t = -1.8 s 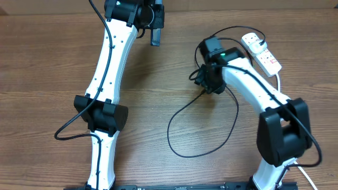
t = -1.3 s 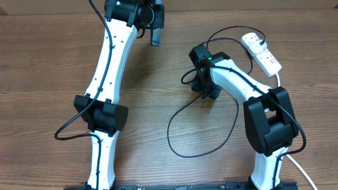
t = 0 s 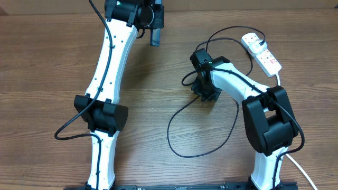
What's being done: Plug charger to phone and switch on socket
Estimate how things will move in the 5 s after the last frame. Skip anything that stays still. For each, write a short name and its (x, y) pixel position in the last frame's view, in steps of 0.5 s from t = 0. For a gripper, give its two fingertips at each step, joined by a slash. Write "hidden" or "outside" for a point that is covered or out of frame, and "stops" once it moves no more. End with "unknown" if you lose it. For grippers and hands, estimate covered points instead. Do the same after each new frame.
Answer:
blue-screen Galaxy smartphone: (156, 22) (156, 22) (159, 20) (153, 7) (150, 0) (155, 2) (164, 6) (165, 9) (164, 12) stops
black charging cable: (213, 90) (213, 90) (214, 91) (213, 85) (211, 80) (208, 78) stops
robot's left gripper: (155, 20)/(156, 20) (155, 20)/(156, 20) (156, 19)/(157, 19) outside outside outside outside (165, 1)/(165, 1) stops
robot's right gripper: (202, 94)/(206, 96) (202, 96)/(204, 96) (202, 96)/(202, 96) (189, 65)/(189, 65) (166, 64)/(166, 64) (168, 51)/(168, 51) (163, 56)/(163, 56) (165, 55)/(165, 55) (163, 51)/(163, 51) stops

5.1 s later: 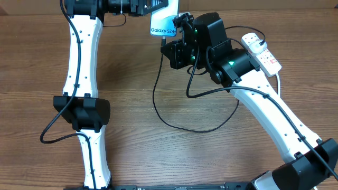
robot's right gripper: (164, 49)/(164, 49) (163, 49)/(163, 49) (163, 49)/(163, 49) (163, 49)/(163, 49) (163, 49)/(163, 49) (165, 48)/(165, 48) (163, 45)/(163, 45) (163, 39)/(163, 39) (160, 43)/(168, 41) (163, 44)/(168, 44) (160, 45)/(162, 45)

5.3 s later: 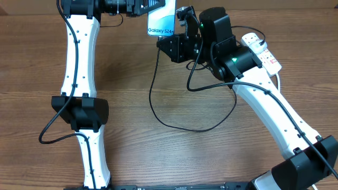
blue-screen Galaxy smartphone: (162, 13) (161, 13) (161, 13) (160, 13) (150, 27) (161, 55) (165, 63) (166, 64) (165, 66) (163, 68) (163, 69)
black charging cable: (205, 76) (205, 76) (205, 76) (205, 77) (202, 81) (205, 90) (207, 92) stops
robot's left gripper: (163, 2)/(163, 2) (163, 2)/(163, 2) (163, 3)/(163, 3) (159, 5)/(159, 5) (151, 27)/(151, 27) (163, 55)/(163, 55) (168, 63)/(168, 63) (167, 63)/(167, 63) (165, 64)/(166, 64) (158, 68)/(165, 66) (156, 68)/(163, 67)
robot's right gripper: (160, 44)/(161, 44) (160, 44)/(160, 44) (160, 44)/(161, 44) (154, 45)/(173, 43) (173, 38)/(198, 39) (198, 28)/(222, 34) (198, 32)/(223, 38) stops

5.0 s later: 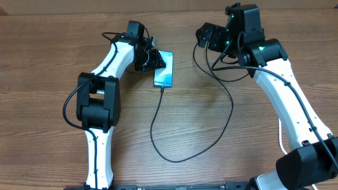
robot's left gripper: (156, 68)/(163, 67) (154, 69)/(162, 67) (135, 48)/(144, 45) (118, 28)/(141, 23) stops
robot's right gripper: (199, 34)/(223, 40) (200, 36)/(224, 42) (229, 38)/(251, 50) (271, 25)/(293, 41) (289, 33)/(309, 49) (283, 38)/(302, 53) (276, 46)/(294, 61) (272, 47)/(289, 62) (268, 50)/(284, 65) (268, 51)/(284, 67) (264, 54)/(280, 70)

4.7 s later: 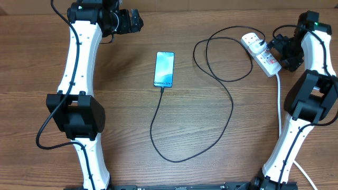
robot's right gripper: (268, 52)/(284, 67) (264, 54)/(280, 70) (275, 49)/(293, 67) (277, 35)/(304, 54) (268, 46)/(300, 62) (263, 58)/(295, 74) (262, 58)/(293, 74) (261, 46)/(293, 59) (256, 54)/(287, 63) (243, 88)/(273, 85) (238, 107)/(267, 100)

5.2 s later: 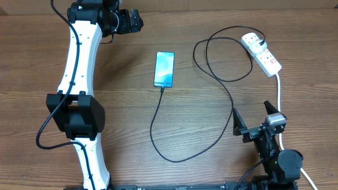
robot's left gripper: (117, 30)/(140, 25) (117, 30)/(140, 25) (117, 30)/(140, 25) (117, 30)/(140, 25) (117, 30)/(140, 25) (117, 30)/(140, 25) (117, 34)/(140, 28) (117, 44)/(140, 40) (88, 65)/(114, 60) (83, 87)/(111, 83) (84, 85)/(113, 83)

